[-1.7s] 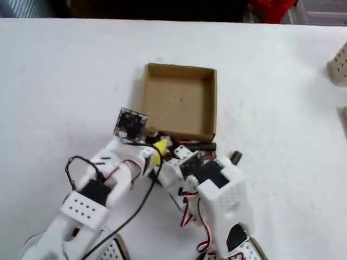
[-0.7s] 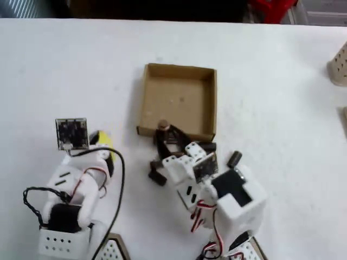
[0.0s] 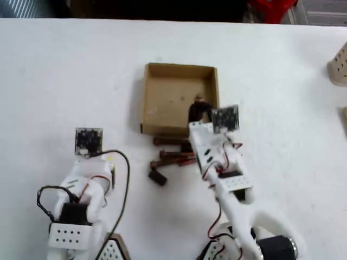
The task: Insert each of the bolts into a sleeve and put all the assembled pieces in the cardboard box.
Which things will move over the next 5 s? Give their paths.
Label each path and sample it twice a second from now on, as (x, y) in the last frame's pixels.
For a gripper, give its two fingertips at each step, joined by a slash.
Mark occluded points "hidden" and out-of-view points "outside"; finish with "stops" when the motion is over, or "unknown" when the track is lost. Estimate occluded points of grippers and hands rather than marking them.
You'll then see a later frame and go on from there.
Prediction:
rusty bolt: (199, 100) (201, 81) (199, 96) (201, 99) (204, 103) stops
black sleeve: (199, 103) (201, 82) hidden hidden hidden (202, 99) stops
right gripper: (194, 105)/(205, 103) (196, 83)/(207, 81) (194, 91)/(205, 89) (195, 96)/(205, 93) (197, 97)/(209, 95) (205, 78)/(223, 76) (237, 67)/(253, 67) (248, 91)/(264, 93) (250, 126)/(266, 128) (251, 160)/(267, 164) (244, 148)/(261, 152)

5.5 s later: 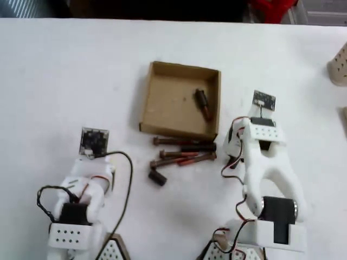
left gripper: (103, 155)/(108, 156) (103, 155)/(108, 156) (103, 155)/(108, 156) (103, 153)/(108, 154) (101, 145)/(107, 145) (106, 140)/(112, 140) (136, 148)/(142, 149) (157, 158)/(164, 160) (157, 159)/(167, 162) (158, 159)/(171, 163) (158, 160)/(172, 164)
right gripper: (229, 154)/(247, 158) (229, 158)/(244, 161) (230, 157)/(242, 160) (230, 156)/(241, 159) (230, 158)/(241, 160) (230, 160)/(241, 161) (230, 160)/(241, 161) (230, 160)/(241, 162) (229, 161)/(240, 163) stops

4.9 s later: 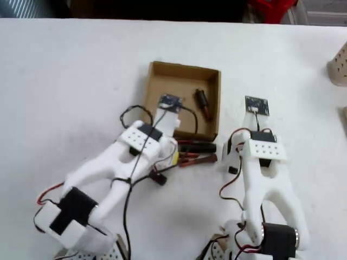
black sleeve: (157, 178) (157, 178) (157, 178) (157, 178) (157, 178) (157, 178) (156, 179) (151, 185) stops
rusty bolt: (170, 162) (169, 165) (169, 166) (171, 164) (172, 161) (171, 161) (161, 161) (138, 149) (120, 149) (114, 152) (115, 152)
rusty bolt: (180, 155) (180, 155) (180, 155) (180, 154) (181, 153) (180, 153) (174, 162) stops
rusty bolt: (198, 161) (198, 161) (198, 161) (198, 160) (199, 160) (199, 160) (204, 210) (204, 226) stops
left gripper: (158, 159)/(173, 164) (158, 160)/(167, 165) (156, 161)/(167, 166) (162, 163)/(177, 165) (162, 161)/(178, 159) (160, 161)/(177, 155) (153, 155)/(162, 152) (131, 144)/(138, 140) (113, 145)/(120, 141) (105, 146)/(121, 138) (106, 145)/(116, 140)

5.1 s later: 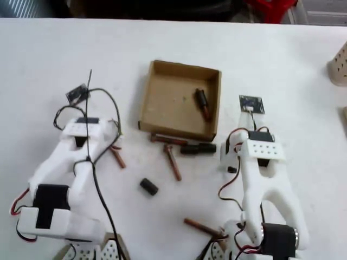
cardboard box: (181, 101) (184, 99) (186, 98) (188, 98) stops
rusty bolt: (203, 105) (205, 101) (206, 98) (208, 97) stops
black sleeve: (202, 99) (203, 96) (204, 93) stops
black sleeve: (233, 164) hidden hidden hidden (256, 115) (201, 118) (172, 125) (162, 133) (151, 141) (147, 145) (147, 145)
rusty bolt: (115, 152) (112, 150) (108, 149) (106, 148) (106, 148) (106, 148) (106, 148) (106, 148) (106, 148) (105, 135) hidden
left gripper: (107, 145)/(115, 141) (105, 144)/(112, 140) (102, 142)/(110, 140) (101, 142)/(108, 140) (101, 142)/(108, 140) (101, 142)/(108, 140) (101, 142)/(108, 140) (101, 142)/(108, 140) (101, 142)/(108, 140) (100, 130)/(107, 129) (101, 106)/(108, 104)
right gripper: (228, 162)/(239, 164) (228, 148)/(239, 150) (228, 134)/(239, 136) (242, 122)/(253, 124) (250, 115)/(261, 116) (195, 119)/(206, 117) (167, 126)/(178, 122) (156, 134)/(167, 129) (145, 142)/(156, 137) (143, 147)/(153, 141) (143, 147)/(153, 141)

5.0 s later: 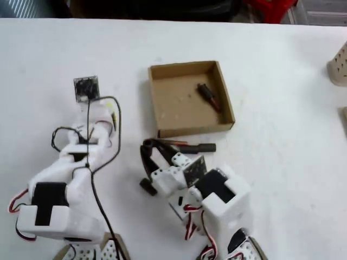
rusty bolt: hidden (109, 96) (120, 104) (131, 112) (138, 116) (141, 115) (144, 118) (145, 121) (145, 124) (145, 123) (144, 120)
left gripper: (101, 106)/(108, 104) (105, 96)/(113, 95) (116, 103)/(125, 103) (126, 110)/(136, 111) (134, 114)/(144, 116) (137, 113)/(147, 115) (139, 115)/(150, 117) (140, 118)/(151, 120) (141, 121)/(151, 123) (141, 121)/(151, 122) (139, 118)/(150, 120)

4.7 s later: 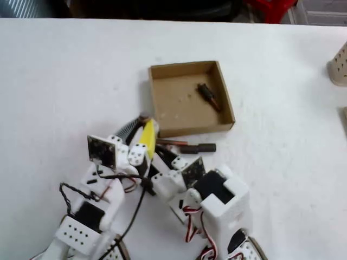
black sleeve: hidden hidden hidden hidden hidden (151, 143) (151, 145) (152, 147) (162, 139) (180, 125) (195, 119)
rusty bolt: (144, 120) (144, 120) (145, 122) (146, 123) (149, 136) (151, 138) (152, 140) (152, 143) (162, 135) (179, 121) (196, 115)
left gripper: (139, 118)/(150, 120) (139, 118)/(150, 120) (140, 120)/(151, 121) (141, 121)/(152, 123) (145, 134)/(155, 136) (139, 132)/(159, 138) (126, 126)/(142, 129) (113, 120)/(124, 120) (102, 132)/(111, 132) (96, 152)/(103, 153) (100, 153)/(107, 154)
right gripper: (142, 152)/(152, 146) (142, 152)/(152, 146) (143, 150)/(153, 144) (144, 149)/(154, 143) (145, 147)/(156, 142) (146, 147)/(157, 141) (146, 147)/(157, 142) (146, 147)/(158, 142) (156, 138)/(168, 134) (173, 124)/(185, 121) (189, 118)/(201, 117)

